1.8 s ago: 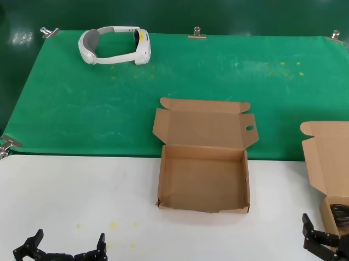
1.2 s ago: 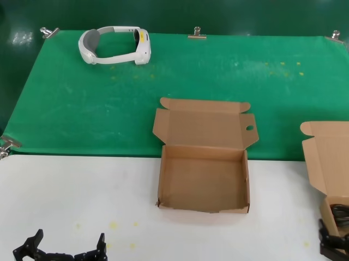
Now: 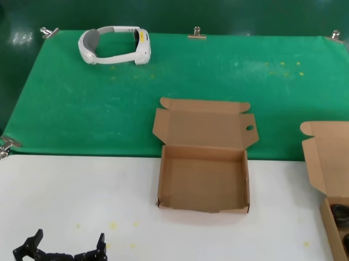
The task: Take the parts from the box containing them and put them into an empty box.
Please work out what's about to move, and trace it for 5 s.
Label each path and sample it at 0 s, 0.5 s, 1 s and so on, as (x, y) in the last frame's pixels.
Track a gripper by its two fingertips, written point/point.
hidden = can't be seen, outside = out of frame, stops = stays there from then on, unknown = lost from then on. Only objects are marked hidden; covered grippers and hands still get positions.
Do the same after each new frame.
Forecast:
bundled black power cable: (348, 245) (348, 245) (348, 245) (348, 245) (348, 245) (348, 239) (348, 230) (348, 222) (348, 207) (334, 173) (271, 154)
large open cardboard box: (348, 195) (348, 195) (348, 195) (348, 195) (348, 196) (348, 192) (348, 187) stops
bundled black power cable: (348, 216) (348, 216) (348, 216) (348, 217) (348, 217) (348, 213) (348, 208) stops
right gripper: outside outside outside outside outside outside outside outside outside (335, 169)/(339, 162) (275, 157)/(278, 150)

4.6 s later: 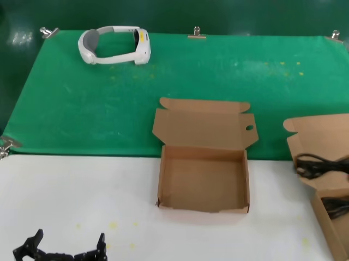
bundled black power cable: (331, 166) (257, 151) (205, 147) (187, 155) (199, 171) (202, 176) stops
right gripper: (335, 169)/(339, 162) (260, 154)/(263, 147) (208, 150)/(211, 143) (190, 155)/(194, 146) (199, 164)/(206, 149) (243, 170)/(261, 142) (290, 173)/(320, 133) (300, 177)/(337, 135) (292, 182)/(337, 143) (289, 187)/(341, 155) (290, 194)/(348, 170)

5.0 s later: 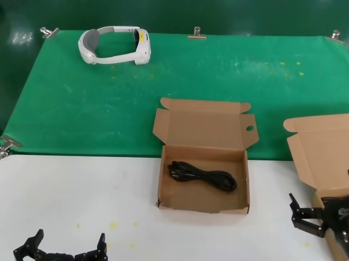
right gripper: (290, 194)/(348, 170) (298, 204)/(348, 192) (305, 213)/(348, 208) stops

